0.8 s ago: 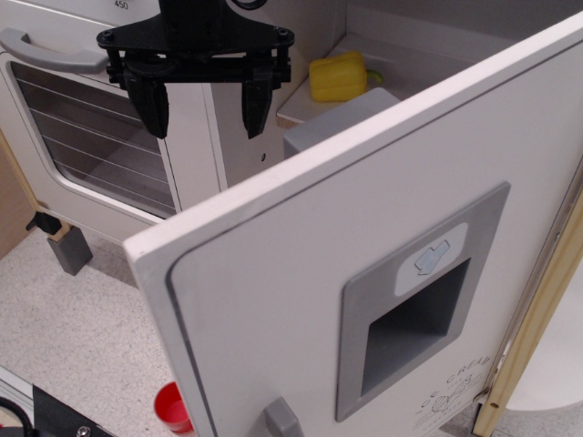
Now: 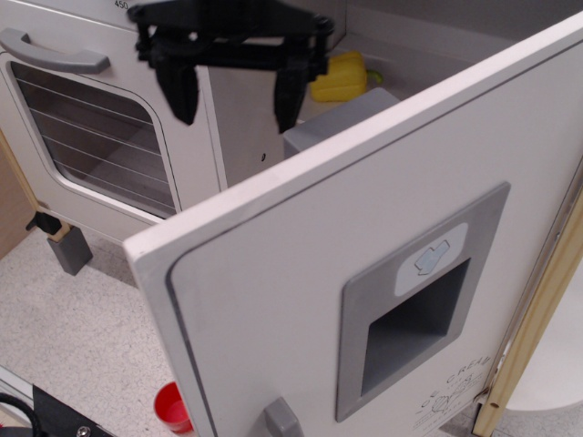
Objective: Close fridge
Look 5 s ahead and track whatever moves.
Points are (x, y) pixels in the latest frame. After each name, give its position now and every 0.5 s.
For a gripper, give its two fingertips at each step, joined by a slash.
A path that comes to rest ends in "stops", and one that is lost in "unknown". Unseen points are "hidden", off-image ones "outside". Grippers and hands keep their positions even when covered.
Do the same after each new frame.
white toy fridge door: (366, 288) (366, 288) (366, 288) (366, 288) (360, 279) (345, 256) (332, 221) (332, 216) (332, 215) (332, 215) (337, 208)
black robot gripper: (188, 125)/(282, 133) (222, 83)/(323, 100) (258, 46)/(369, 66) (285, 63)/(405, 93) (296, 74)/(417, 110) (282, 78)/(392, 113) (254, 45)/(354, 79) outside (169, 104)/(276, 149) (155, 200)/(253, 246) (153, 228)/(243, 262)

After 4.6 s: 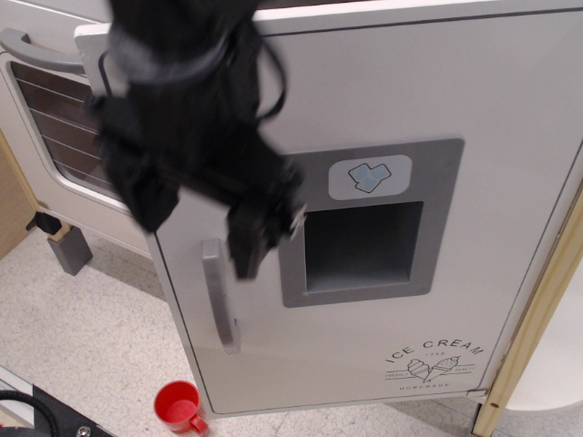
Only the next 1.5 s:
white toy fridge door: (332, 215) (338, 206) (344, 197) (350, 188)
black robot gripper: (150, 232)/(245, 279) (154, 227)/(243, 258) (157, 222)/(241, 238) (161, 218)/(239, 217)

